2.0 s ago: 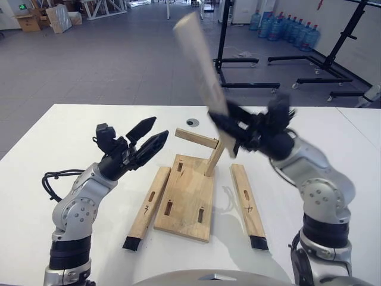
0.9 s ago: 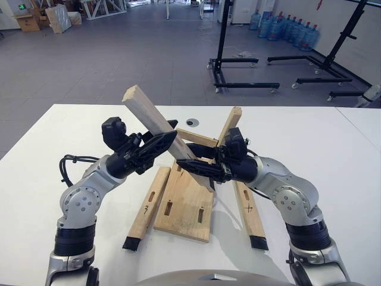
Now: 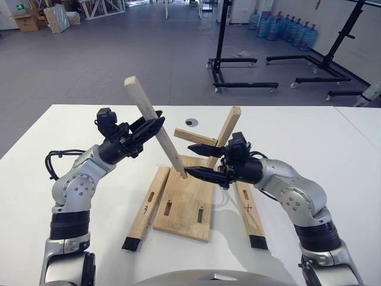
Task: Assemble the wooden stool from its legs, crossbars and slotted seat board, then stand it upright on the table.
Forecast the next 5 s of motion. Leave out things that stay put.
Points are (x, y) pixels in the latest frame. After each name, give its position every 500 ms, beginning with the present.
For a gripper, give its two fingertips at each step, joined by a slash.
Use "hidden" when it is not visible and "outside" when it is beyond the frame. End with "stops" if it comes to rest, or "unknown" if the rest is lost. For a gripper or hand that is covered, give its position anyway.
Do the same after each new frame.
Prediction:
wooden stool leg: (158, 128) (161, 123) (165, 128) (169, 133) (171, 137) (167, 139) (165, 140) (165, 139) (166, 144) stops
left gripper: (162, 111)/(165, 117) (166, 111)/(173, 123) (171, 117)/(176, 128) (176, 122)/(179, 134) (179, 127)/(180, 139) (175, 131)/(174, 144) (174, 133)/(172, 145) (174, 132)/(172, 144) (175, 138)/(173, 150) stops
right gripper: (188, 147)/(184, 169) (210, 112)/(205, 134) (206, 112)/(202, 134) (202, 111)/(199, 133) (199, 111)/(196, 133) (199, 112)/(196, 135) (198, 113)/(195, 136) (197, 115)/(194, 138) (196, 117)/(193, 140) (214, 94)/(206, 117) (221, 94)/(213, 118)

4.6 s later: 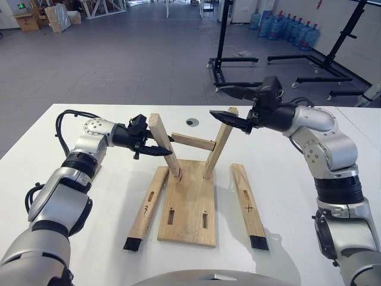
wooden stool leg: (166, 145) (166, 145) (166, 144) (166, 143) (166, 143) (165, 142) (164, 142) (164, 143) (156, 139) stops
wooden leg marked 2: (220, 144) (220, 144) (220, 144) (220, 144) (220, 144) (220, 144) (219, 144) (219, 145) (209, 132) stops
short wooden crossbar: (193, 142) (193, 142) (193, 142) (193, 142) (193, 142) (193, 141) (192, 142) (191, 142) (182, 135) stops
slotted wooden seat board: (189, 202) (190, 201) (191, 200) (192, 199) (192, 199) (192, 199) (192, 199) (192, 200) (192, 191) stops
left gripper: (174, 140)/(173, 153) (174, 139)/(173, 151) (174, 137)/(173, 149) (173, 136)/(174, 147) (172, 135)/(173, 146) (172, 133)/(173, 144) (171, 134)/(172, 143) (170, 135)/(172, 144) (161, 131)/(164, 140) stops
right gripper: (219, 88)/(210, 111) (221, 96)/(214, 120) (224, 103)/(219, 129) (226, 110)/(224, 136) (226, 110)/(225, 136) (226, 111)/(226, 137) (225, 111)/(226, 138) (223, 112)/(226, 138) (206, 130)/(209, 156) (192, 126)/(195, 152) (179, 116)/(183, 141)

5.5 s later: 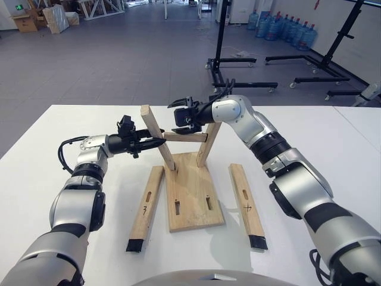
wooden stool leg: (158, 138) (160, 139) (162, 140) (162, 140) (159, 140) (155, 139) (157, 139) (161, 140) (165, 141) (168, 142) (168, 142)
wooden leg marked 2: (211, 133) (212, 135) (213, 136) (213, 136) (209, 134) (205, 131) (207, 135) (211, 136) (215, 137) (219, 138) (219, 138)
short wooden crossbar: (185, 137) (186, 140) (187, 142) (187, 143) (183, 142) (179, 140) (181, 142) (185, 143) (189, 143) (193, 144) (193, 144)
slotted wooden seat board: (192, 191) (193, 193) (193, 194) (193, 194) (192, 193) (189, 192) (186, 194) (191, 195) (195, 197) (199, 199) (199, 199)
left gripper: (164, 130)/(166, 140) (166, 132)/(168, 142) (168, 133)/(170, 143) (169, 134)/(170, 144) (165, 134)/(166, 144) (162, 134)/(162, 144) (165, 135)/(165, 144) (169, 132)/(169, 145) (174, 130)/(173, 145) (178, 128)/(177, 145) (121, 116)/(131, 134)
right gripper: (167, 107)/(171, 130) (180, 89)/(176, 113) (193, 71)/(181, 97) (218, 85)/(206, 98) (232, 110)/(220, 114) (222, 120)/(208, 128) (222, 128)/(210, 135) (245, 110)/(229, 114) (268, 92)/(247, 93) (291, 74)/(266, 72) (305, 74)/(278, 72)

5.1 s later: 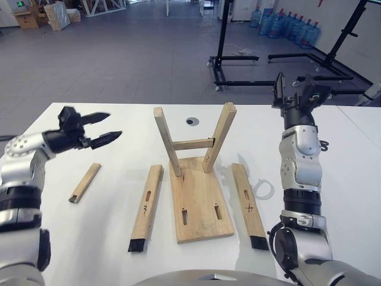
short black-tipped wooden crossbar: (85, 183) (85, 183) (86, 183) (106, 171) (162, 125) (190, 116) (194, 122) (215, 138) (251, 165) (263, 180) (272, 186)
left gripper: (110, 114)/(122, 132) (89, 169)/(106, 177) (82, 179)/(96, 184) (105, 168)/(113, 172) (159, 121)/(167, 129) (187, 111)/(195, 122) (192, 117)/(199, 127) (180, 119)/(190, 129) (160, 121)/(174, 132) (157, 122)/(172, 133) (160, 123)/(175, 135)
right gripper: (308, 74)/(281, 72) (318, 88)/(289, 84) (318, 91)/(289, 87) (305, 90)/(279, 86) (251, 86)/(236, 83) (213, 98)/(204, 96) (202, 109)/(196, 107) (222, 126)/(218, 124) (256, 154)/(252, 152) (266, 168)/(262, 168) (275, 173)/(271, 173)

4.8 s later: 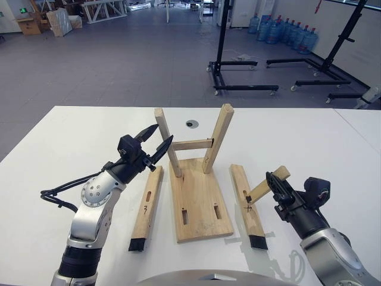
short black-tipped wooden crossbar: (268, 185) (277, 187) (258, 166) (258, 169) (258, 172) (258, 176) (256, 167) (248, 170) (253, 164) (254, 162) (229, 168)
right gripper: (271, 173)/(267, 172) (280, 174)/(276, 174) (261, 155)/(257, 155) (261, 158)/(257, 158) (260, 161)/(257, 161) (260, 164)/(257, 164) (258, 156)/(254, 156) (249, 159)/(246, 159) (254, 153)/(251, 154) (256, 151)/(252, 151) (232, 155)/(228, 156)

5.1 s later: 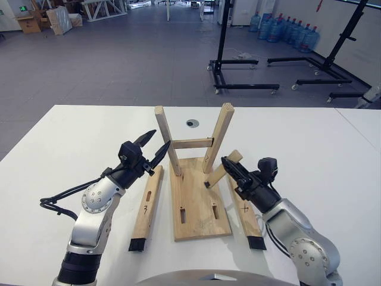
short black-tipped wooden crossbar: (223, 169) (238, 174) (252, 178) (263, 181) (267, 182) (271, 183) (279, 173) (265, 131) (257, 163) (256, 178) (259, 182)
left gripper: (156, 130)/(170, 141) (157, 130)/(171, 141) (157, 130)/(172, 141) (158, 130)/(173, 141) (160, 130)/(174, 142) (161, 130)/(175, 142) (161, 131)/(175, 142) (163, 129)/(176, 140) (161, 133)/(174, 144) (161, 135)/(174, 146) (161, 135)/(175, 147)
right gripper: (226, 157)/(221, 157) (240, 161)/(236, 162) (254, 166)/(250, 166) (265, 169)/(261, 169) (270, 170)/(266, 170) (276, 170)/(271, 170) (283, 161)/(279, 161) (270, 122)/(266, 120) (260, 153)/(256, 153) (259, 167)/(255, 168) (262, 171)/(258, 171)

